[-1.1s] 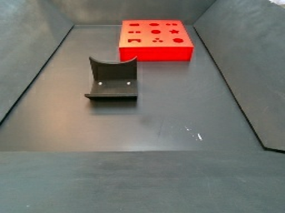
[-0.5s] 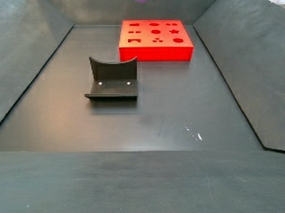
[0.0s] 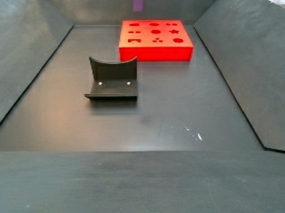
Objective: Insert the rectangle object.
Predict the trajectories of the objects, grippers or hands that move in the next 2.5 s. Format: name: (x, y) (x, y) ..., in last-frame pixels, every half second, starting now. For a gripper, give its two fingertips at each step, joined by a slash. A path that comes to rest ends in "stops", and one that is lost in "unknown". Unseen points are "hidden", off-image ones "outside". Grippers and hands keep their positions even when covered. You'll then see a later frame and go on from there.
purple rectangular peg: (138, 4) (138, 7) (132, 8) (133, 11) (135, 12) (135, 15)
robot gripper: outside outside outside (127, 4)/(139, 4) (130, 5)/(142, 6) (129, 10)/(141, 11)

